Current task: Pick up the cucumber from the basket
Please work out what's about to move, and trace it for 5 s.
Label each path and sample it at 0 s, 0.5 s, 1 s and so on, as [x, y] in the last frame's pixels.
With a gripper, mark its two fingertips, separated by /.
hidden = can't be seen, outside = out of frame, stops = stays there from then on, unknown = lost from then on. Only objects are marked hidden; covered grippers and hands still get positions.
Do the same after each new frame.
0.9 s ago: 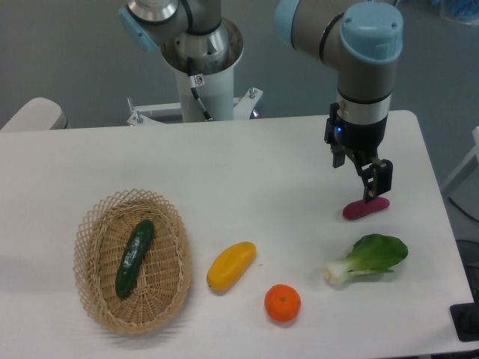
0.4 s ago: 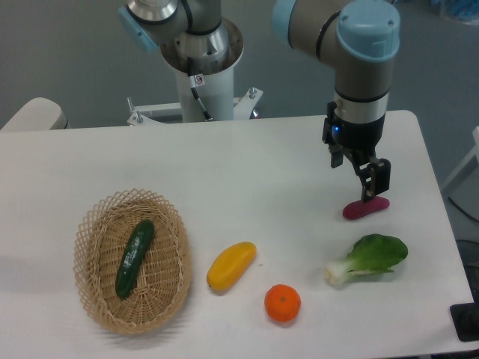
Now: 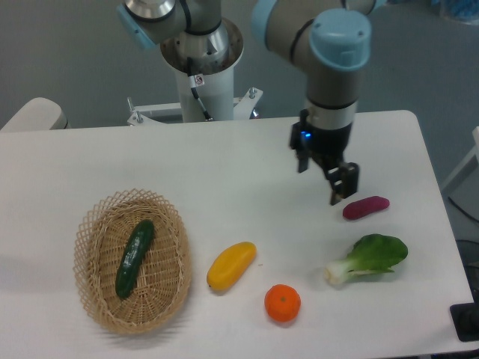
dark green cucumber: [134, 259] [134, 259] [134, 259] [134, 259] [134, 259] [134, 259] [136, 260] [145, 265] [154, 270] [213, 257] [289, 223]
gripper: [336, 200]/[306, 170] [262, 210]/[225, 187] [202, 229]/[161, 215] [177, 236]/[138, 223] [159, 247]/[121, 233] [154, 249]/[117, 234] [150, 248]/[123, 237] [144, 247]/[130, 241] [150, 255]/[136, 249] [230, 240]/[215, 232] [319, 208]/[305, 198]

